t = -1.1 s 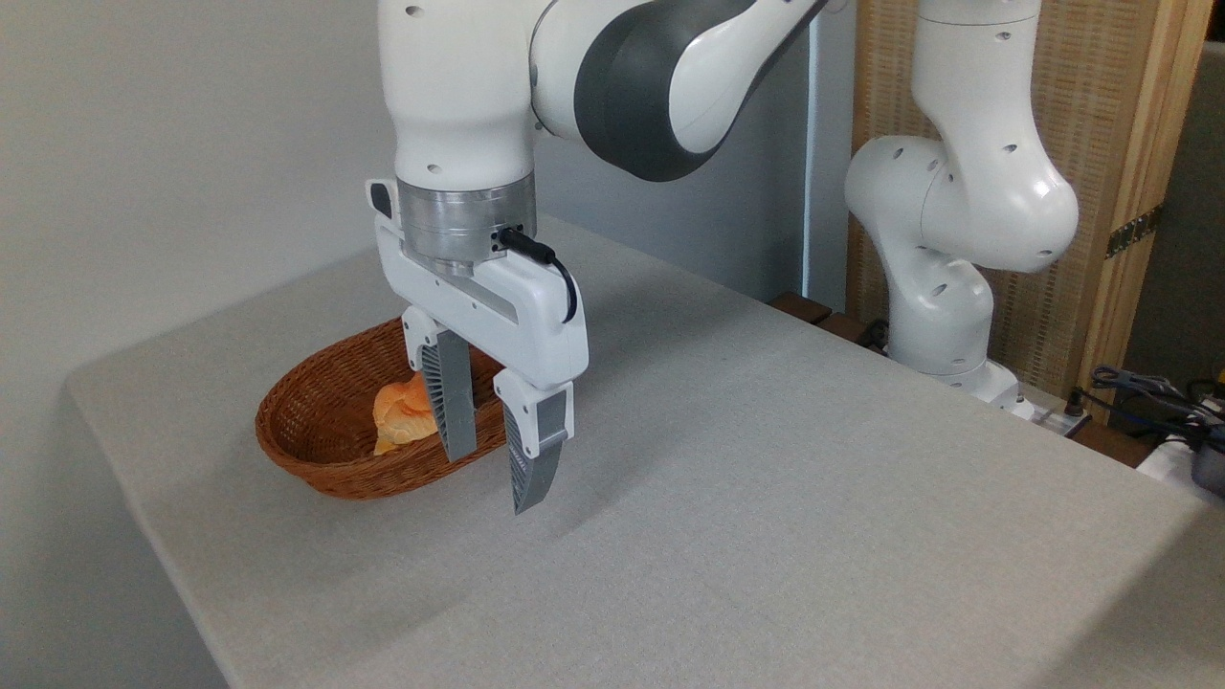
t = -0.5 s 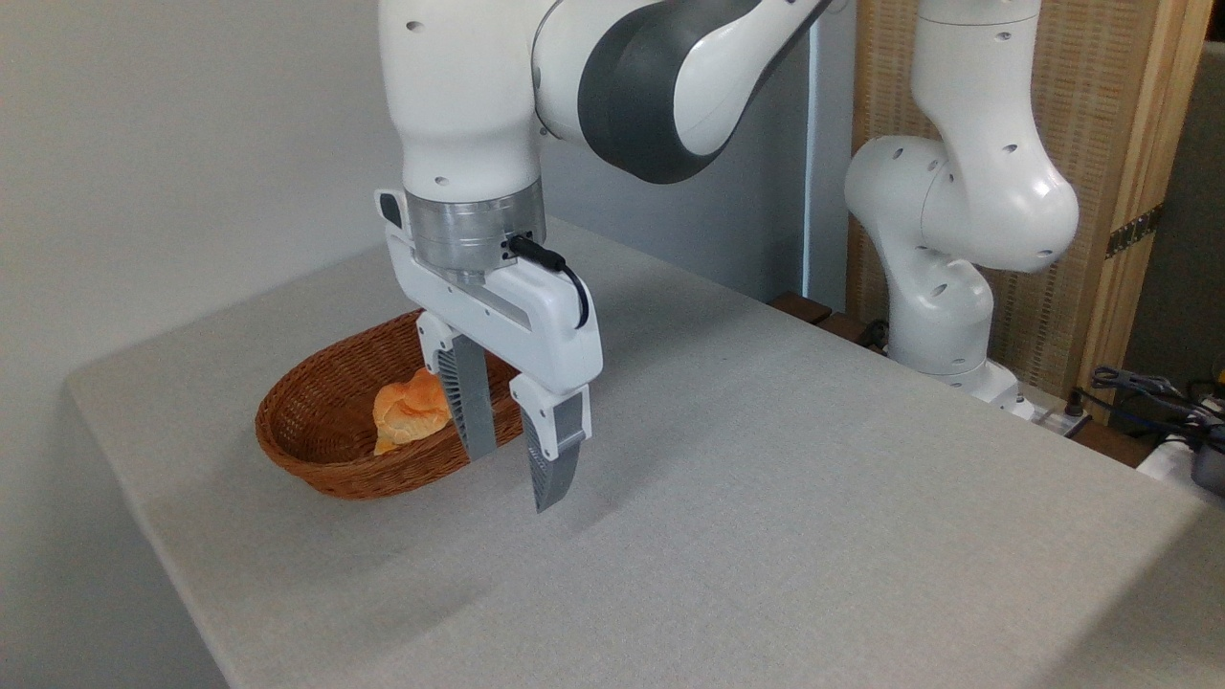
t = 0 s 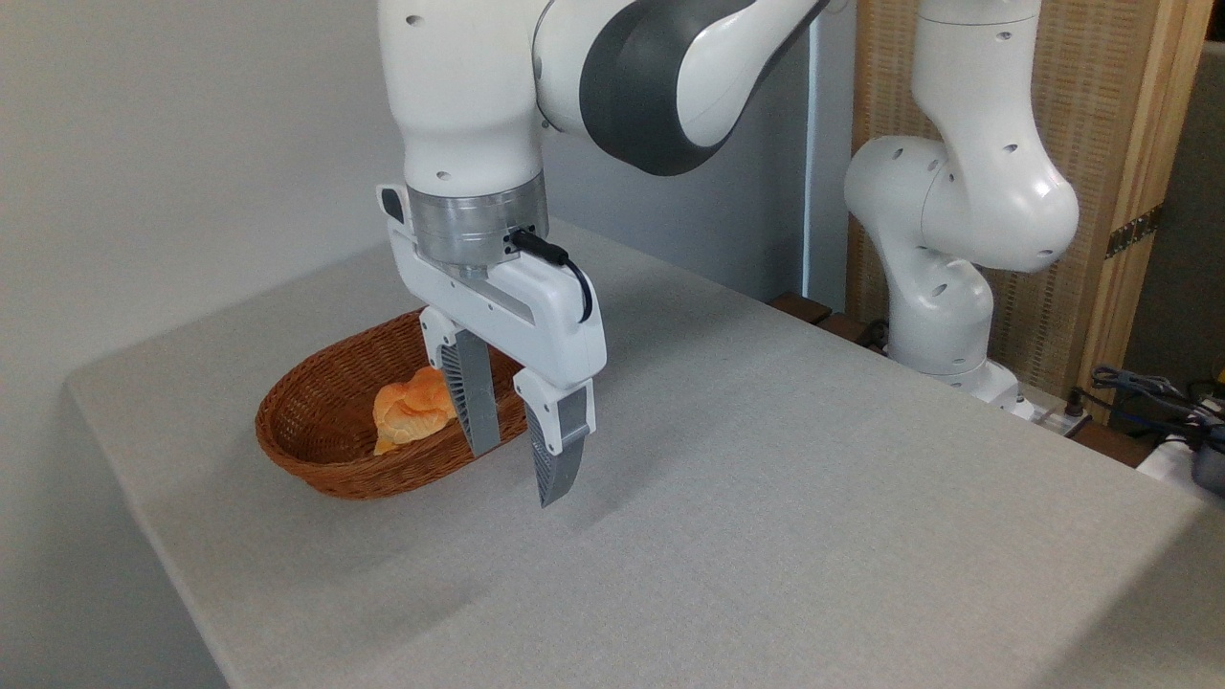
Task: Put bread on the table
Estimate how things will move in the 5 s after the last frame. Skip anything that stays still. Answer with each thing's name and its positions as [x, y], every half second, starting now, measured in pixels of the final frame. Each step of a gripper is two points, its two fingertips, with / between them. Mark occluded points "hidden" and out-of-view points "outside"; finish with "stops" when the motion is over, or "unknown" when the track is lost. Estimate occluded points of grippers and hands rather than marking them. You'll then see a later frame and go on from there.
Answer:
round golden bread roll: [421, 402] [421, 402] [421, 402] [421, 402] [421, 402] [421, 402] [421, 400] [420, 398] [424, 407] [472, 460] [531, 522]
robot gripper with gray fingers: [484, 452]/[553, 503] [473, 442]/[538, 494] [438, 399]/[495, 452] [412, 377]/[459, 425] [403, 382]/[443, 430] [405, 389]/[441, 434] [407, 392]/[434, 424] [406, 388]/[428, 416] [413, 390]/[441, 420] [439, 418]/[476, 450] [469, 453]/[516, 487]

